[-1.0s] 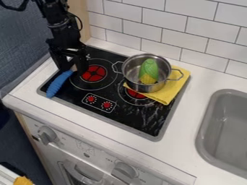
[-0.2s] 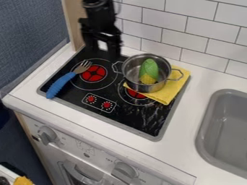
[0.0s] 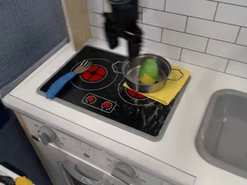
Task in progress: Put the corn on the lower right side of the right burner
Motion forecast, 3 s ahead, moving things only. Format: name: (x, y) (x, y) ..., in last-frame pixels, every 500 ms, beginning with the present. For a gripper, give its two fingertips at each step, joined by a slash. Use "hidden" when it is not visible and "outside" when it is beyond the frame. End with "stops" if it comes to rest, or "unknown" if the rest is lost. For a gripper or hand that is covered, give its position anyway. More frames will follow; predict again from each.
green and yellow toy corn: (149, 72) (148, 71) (147, 71) (145, 79) (143, 86) (144, 106) (147, 113)
black robot gripper: (113, 48)/(133, 59) (136, 59)/(154, 71) (142, 65)/(154, 73) (139, 71)/(151, 81) (135, 77)/(149, 89) (140, 98)/(150, 111) (142, 104)/(154, 119)

